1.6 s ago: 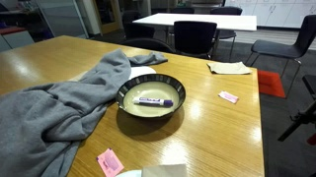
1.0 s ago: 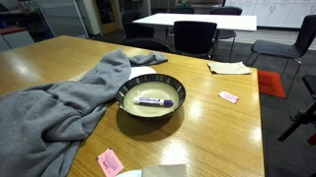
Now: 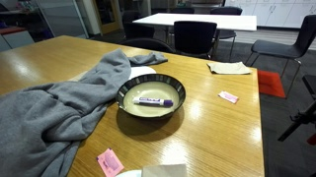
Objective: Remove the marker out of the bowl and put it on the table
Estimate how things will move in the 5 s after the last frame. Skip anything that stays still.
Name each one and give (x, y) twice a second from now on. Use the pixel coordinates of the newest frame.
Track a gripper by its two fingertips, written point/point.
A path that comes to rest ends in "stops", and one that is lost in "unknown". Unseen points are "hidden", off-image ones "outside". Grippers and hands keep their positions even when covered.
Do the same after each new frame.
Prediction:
gripper: outside outside outside (176, 23)/(167, 29) (171, 42)/(163, 53) (170, 58)/(163, 73) (168, 65)/(162, 81) (164, 71)/(155, 89) (158, 76)/(149, 94) (154, 81)/(144, 99) (155, 86)/(146, 104)

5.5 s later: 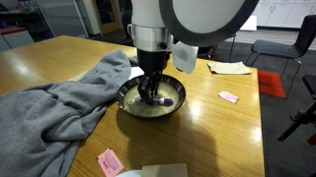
purple and white marker: (154, 100) (152, 96) (147, 70) (165, 29) (195, 22) (197, 31) (200, 39) (201, 47) (199, 51) (198, 59) (195, 67)
gripper: (154, 94)/(150, 104) (151, 96)/(149, 100) (142, 70)/(139, 73) (164, 23)/(159, 25) (196, 23)/(190, 24) (206, 37)/(201, 38) (202, 39)/(197, 40) (201, 46)/(196, 47) (199, 50)/(195, 51) (197, 58)/(193, 60) (195, 68)/(191, 69)

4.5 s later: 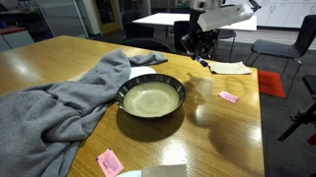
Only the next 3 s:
purple and white marker: (198, 58) (195, 66) (192, 74) (195, 75) (200, 74) stops
gripper: (198, 58)/(193, 59) (195, 67)/(191, 68) (193, 70)/(188, 71) (194, 62)/(178, 66) (192, 37)/(170, 40) (200, 10)/(177, 13) (202, 7)/(177, 9)

